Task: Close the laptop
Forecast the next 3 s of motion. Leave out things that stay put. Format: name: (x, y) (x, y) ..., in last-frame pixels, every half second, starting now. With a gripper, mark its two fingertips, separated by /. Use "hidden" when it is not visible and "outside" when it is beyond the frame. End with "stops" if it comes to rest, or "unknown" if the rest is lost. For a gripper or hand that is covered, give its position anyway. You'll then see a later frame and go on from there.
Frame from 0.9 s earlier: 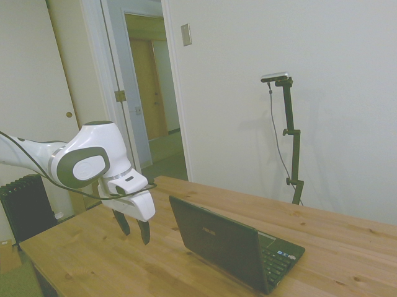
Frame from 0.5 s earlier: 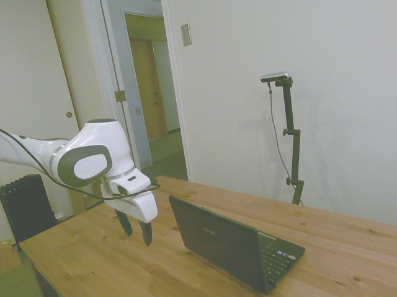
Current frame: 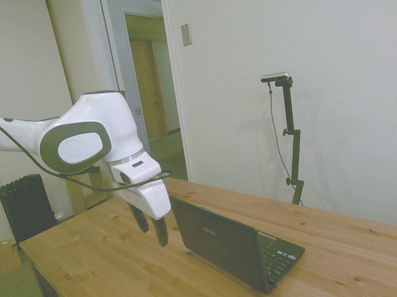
black laptop: (233, 245) (233, 245) (233, 245) (233, 245) (236, 243) (238, 241) (240, 239)
gripper: (164, 241)/(146, 228) (195, 242)/(176, 228) (212, 242)/(191, 229) (213, 238)/(195, 227) (213, 232)/(205, 227) (219, 223)/(219, 223) (253, 227)/(253, 227)

